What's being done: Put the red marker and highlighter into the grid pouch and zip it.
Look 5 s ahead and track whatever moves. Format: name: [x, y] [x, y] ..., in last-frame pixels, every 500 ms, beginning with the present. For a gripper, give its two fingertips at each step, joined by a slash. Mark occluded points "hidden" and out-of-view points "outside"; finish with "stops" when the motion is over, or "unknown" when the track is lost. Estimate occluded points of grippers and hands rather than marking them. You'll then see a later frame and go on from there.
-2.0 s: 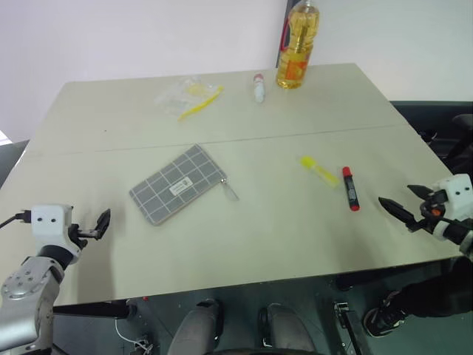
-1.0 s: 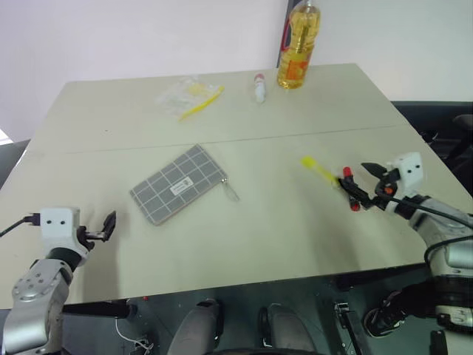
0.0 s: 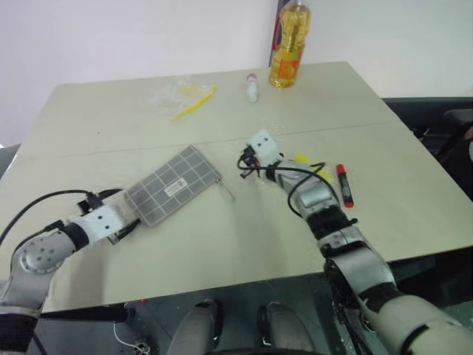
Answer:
grey grid pouch: [173, 185] [170, 187] [168, 188] [179, 186] [198, 181] [217, 176] [226, 175] [231, 177] [247, 176] [248, 173] [238, 168]
left gripper: [123, 189]/[141, 219] [134, 187]/[145, 220] [139, 188]/[148, 223] [152, 190]/[158, 218] [170, 191]/[175, 209] [188, 193]/[191, 199] [197, 193]/[199, 197] [205, 196]/[207, 200] [220, 191]/[223, 196] [222, 188]/[224, 192] [212, 186]/[214, 190]
right gripper: [242, 164]/[247, 151] [224, 170]/[230, 158] [215, 176]/[220, 164] [223, 176]/[230, 165] [240, 173]/[252, 162] [257, 170]/[274, 159] [262, 171]/[269, 166] [258, 178]/[261, 174] [236, 200]/[240, 197] [251, 200]/[259, 193] [293, 185]/[308, 173]

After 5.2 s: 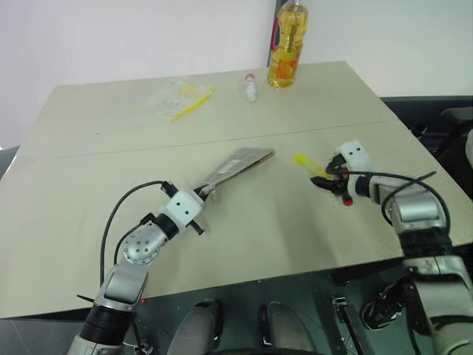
grey grid pouch: [234, 166] [235, 165] [234, 163] [239, 164] [242, 167] [244, 169] [249, 170] [254, 171] [253, 166] stops
yellow highlighter: [314, 169] [309, 165] [302, 160] [292, 165] [291, 168] [291, 169] [279, 168] [267, 168] [259, 164] stops
red and black marker: [344, 185] [346, 186] [346, 186] [346, 186] [346, 186] [346, 186] [346, 186] [346, 186] [346, 186] [335, 178] [307, 170]
left gripper: [208, 185]/[211, 189] [208, 183]/[211, 187] [207, 180]/[210, 185] [211, 184]/[214, 189] [214, 189]/[217, 195] [214, 190]/[217, 195] [218, 187]/[221, 192] [222, 184]/[224, 188] [223, 181]/[226, 185] stops
right gripper: [310, 179]/[327, 165] [304, 173]/[316, 159] [300, 169]/[307, 156] [289, 175]/[297, 162] [289, 177]/[296, 164] [293, 177]/[300, 164] [296, 175]/[306, 157] [299, 172]/[312, 151] [322, 180]/[341, 158] [332, 185]/[342, 170] [313, 178]/[318, 170]

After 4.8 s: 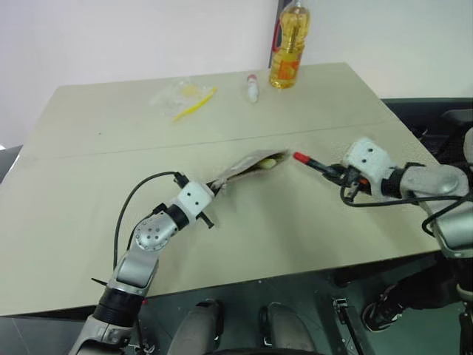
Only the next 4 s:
grey grid pouch: [249, 166] [253, 167] [262, 177] [269, 180] [271, 166] [270, 157] [262, 163] [244, 166] [230, 164]
yellow highlighter: [256, 163] [259, 164] hidden hidden [286, 164] [287, 147] [285, 148] hidden hidden
red and black marker: [317, 166] [291, 176] hidden hidden [277, 166] [278, 152] hidden hidden hidden
left gripper: [221, 179]/[223, 183] [222, 182]/[225, 186] [234, 188]/[235, 193] [239, 191]/[240, 195] [233, 179]/[237, 183] [238, 171]/[241, 176] [233, 174]/[237, 177] [218, 178]/[222, 180] [207, 181]/[211, 183]
right gripper: [322, 175]/[328, 166] [299, 184]/[303, 175] [278, 188]/[281, 179] [269, 187]/[272, 172] [274, 173]/[281, 150] [244, 183]/[254, 170] [266, 166]/[270, 162] [308, 149]/[313, 145] [313, 147]/[320, 143]

